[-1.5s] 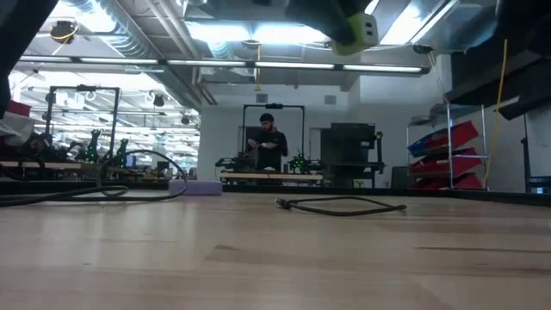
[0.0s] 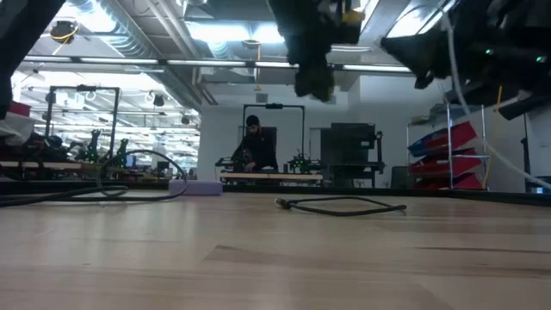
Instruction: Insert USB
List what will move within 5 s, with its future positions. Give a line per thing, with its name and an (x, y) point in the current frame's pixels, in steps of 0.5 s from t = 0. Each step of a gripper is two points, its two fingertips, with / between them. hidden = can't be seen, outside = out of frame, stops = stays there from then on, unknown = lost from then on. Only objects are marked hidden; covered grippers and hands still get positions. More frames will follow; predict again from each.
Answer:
white USB cable: (482, 129) (461, 166) (441, 197) (429, 205) (420, 206) (406, 208) (400, 209) stops
green USB charger block: (319, 87) hidden hidden (273, 28) (269, 31) hidden (182, 91) (171, 94) (159, 103) (150, 116) (142, 128)
robot's left gripper: (319, 88)/(320, 96) (293, 67)/(298, 72) (273, 37)/(281, 41) (274, 26)/(281, 33) (270, 33)/(277, 40) (264, 52)/(270, 60) (221, 68)/(228, 74) (179, 84)/(188, 91) (166, 86)/(174, 92) (156, 108)/(164, 112) (146, 127)/(154, 130)
robot's right gripper: (380, 44)/(380, 44) (331, 61)/(331, 61) (304, 20)/(304, 20) (288, 11)/(288, 11) (282, 29)/(282, 29) (283, 65)/(286, 66) (276, 155)/(271, 142) (197, 167)/(191, 156) (191, 183)/(185, 174) (172, 162)/(168, 153) (173, 180)/(171, 176)

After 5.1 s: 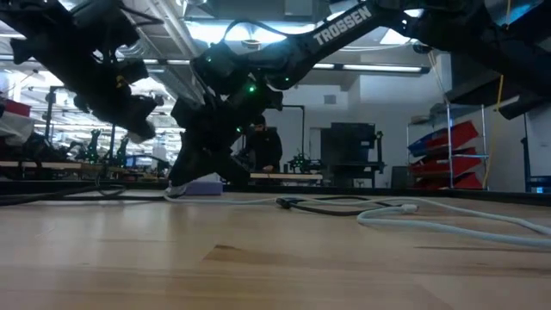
white USB cable: (400, 209) (400, 209) (400, 209) (400, 209) (400, 209) (400, 209) (402, 209) (402, 208) (403, 208) (407, 209) (412, 210)
green USB charger block: (140, 131) (144, 159) (151, 177) (161, 181) (164, 186) (166, 187) (177, 188) stops
long black cable: (103, 186) (103, 186) (103, 186) (103, 186) (103, 186) (105, 186) (109, 187) (114, 189) (120, 191) (126, 192) (129, 192)
robot's left gripper: (145, 133)/(152, 136) (155, 170)/(161, 173) (171, 177)/(173, 181) (166, 187)/(168, 190) (168, 191)/(171, 194) (169, 195)/(172, 197) (172, 202)/(175, 205) (179, 202)/(182, 204) stops
robot's right gripper: (174, 181)/(172, 178) (173, 181)/(172, 179) (183, 188)/(183, 188) (181, 184)/(181, 184) (183, 185)/(179, 178) (178, 183)/(173, 171) (189, 191)/(183, 180) (197, 194)/(189, 184) (213, 203)/(202, 195) (217, 203)/(203, 196) (223, 202)/(207, 195)

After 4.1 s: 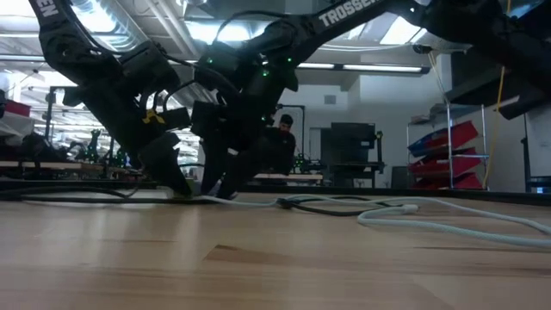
green USB charger block: (181, 189) (181, 189) (181, 189) (179, 189) (159, 189) (146, 189) (147, 189) (142, 189) (141, 188) (144, 188) (147, 188)
robot's left gripper: (178, 203)/(181, 204) (178, 203)/(181, 204) (178, 203)/(181, 204) (178, 203)/(181, 205) (150, 203)/(149, 204) (152, 202)/(151, 204) (154, 203)/(151, 203) (142, 193)/(133, 195) (152, 201)/(145, 203) stops
robot's right gripper: (216, 203)/(204, 195) (220, 201)/(204, 194) (222, 201)/(206, 193) (201, 192)/(189, 184) (190, 187)/(178, 178) (189, 196)/(177, 187) (199, 202)/(185, 193) (197, 199)/(185, 191) (186, 203)/(175, 195) (180, 202)/(174, 197) (184, 193)/(183, 193)

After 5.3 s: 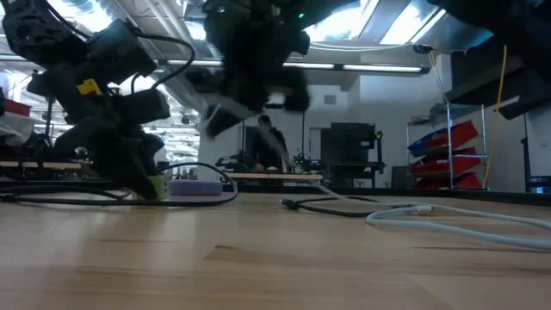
white USB cable: (400, 204) (449, 196) (480, 187) (479, 182) (461, 192) (447, 202) (457, 196) (467, 189) (462, 196) (481, 202) (492, 207)
green USB charger block: (149, 188) (207, 85) (241, 23) hidden hidden hidden hidden (300, 33) (287, 72) (276, 96) (273, 102)
robot's left gripper: (163, 194)/(155, 195) (218, 99)/(209, 93) outside outside outside outside (318, 3)/(323, 4) (306, 28)/(312, 34) (295, 72)/(298, 81) (282, 100)/(283, 109) (281, 102)/(282, 110)
robot's right gripper: (207, 129)/(207, 129) outside outside outside outside outside outside (333, 6)/(333, 6) (320, 63)/(320, 63) (371, 140)/(371, 140) (425, 203)/(425, 203)

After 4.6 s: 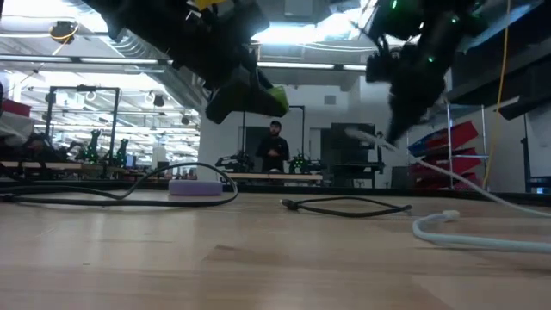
white USB cable: (486, 202) (494, 209) (499, 214) (499, 214) (499, 214) (499, 213) (501, 209) (508, 188) (508, 171) (508, 159) (529, 151)
green USB charger block: (274, 100) (272, 103) (271, 105) (272, 106) (271, 107) (270, 108) (271, 108) (272, 108) (283, 80) hidden hidden
robot's left gripper: (282, 100)/(284, 108) (280, 103)/(282, 111) (280, 104)/(281, 113) (281, 105)/(282, 113) (279, 107)/(280, 116) (279, 107)/(280, 116) (279, 107)/(280, 116) (281, 108)/(281, 117) (295, 69)/(298, 78) outside outside
robot's right gripper: (388, 149)/(388, 149) (420, 204)/(420, 204) (421, 205)/(418, 204) (410, 199)/(405, 197) (413, 204)/(408, 201) (412, 207)/(407, 205) (417, 206)/(417, 206) (365, 128)/(365, 128) outside outside outside

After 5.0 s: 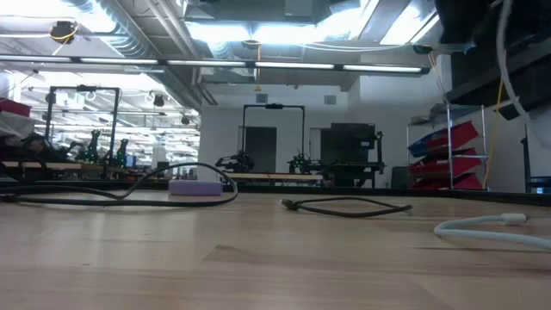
white USB cable: (529, 151) (470, 178) (426, 202) (409, 198) (408, 199) (399, 195) (391, 190) (383, 189) stops
robot's left gripper: outside outside outside outside stops

